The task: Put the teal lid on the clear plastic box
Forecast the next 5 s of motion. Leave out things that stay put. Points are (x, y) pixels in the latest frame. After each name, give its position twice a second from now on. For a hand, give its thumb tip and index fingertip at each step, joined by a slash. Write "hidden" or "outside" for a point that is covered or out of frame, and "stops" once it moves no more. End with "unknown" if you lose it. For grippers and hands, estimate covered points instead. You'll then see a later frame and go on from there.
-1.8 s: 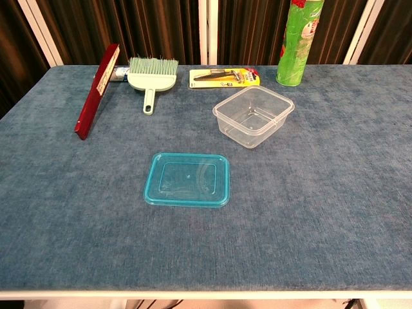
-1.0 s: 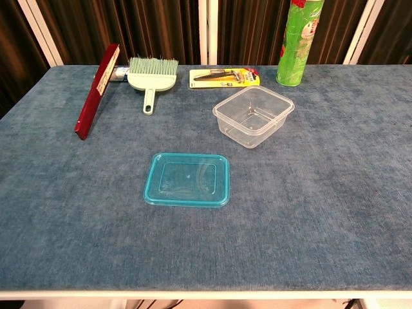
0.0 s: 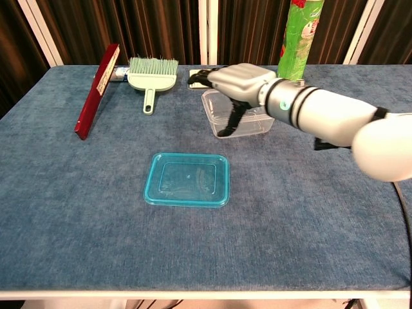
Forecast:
clear plastic box: (240, 113) (240, 113) (240, 113) (242, 118) (245, 123) stops
left robot hand: outside outside outside outside outside (0, 132)/(44, 72) (66, 183)/(119, 117) (134, 203)/(181, 141) (153, 207)/(193, 148) (162, 209)/(196, 152) (161, 212)/(199, 156)
right robot hand: (218, 135)/(188, 83) (236, 91)/(211, 50) (246, 77)/(238, 79) (253, 91)/(245, 94) (274, 96)/(262, 97) (324, 76)/(308, 35) outside outside outside outside outside

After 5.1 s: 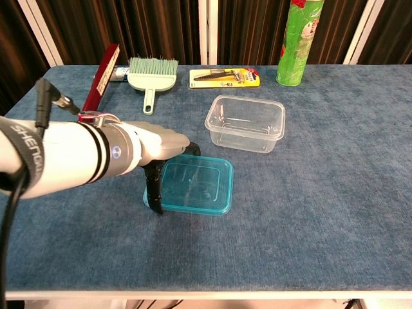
teal lid: (189, 183) (174, 148) (207, 104) (244, 103) (247, 111) (248, 113) (248, 114) (243, 117) stops
left robot hand: (160, 213)/(199, 157) (137, 178)/(185, 120) (173, 129)/(219, 79) (216, 122)/(252, 81) (220, 127)/(254, 88) (222, 129)/(256, 91) (223, 132)/(256, 94) (217, 134)/(250, 97) (219, 126)/(250, 88) (203, 136)/(238, 97) (196, 141)/(233, 102)

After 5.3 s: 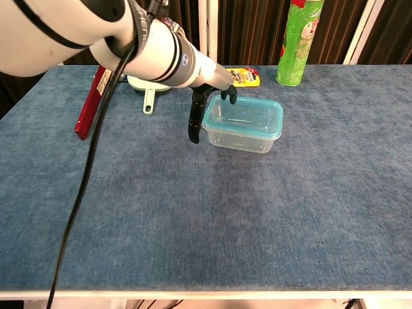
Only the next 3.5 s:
clear plastic box: (243, 124) (243, 124) (241, 125) (243, 126) (251, 126) stops
teal lid: (243, 117) (243, 117) (242, 117) (244, 118) (251, 119) stops
left robot hand: (196, 143)/(233, 104) (186, 154)/(233, 111) (173, 169)/(221, 124) (180, 169)/(226, 124) (211, 172)/(260, 125) (218, 174)/(266, 127) (199, 129)/(241, 74) outside

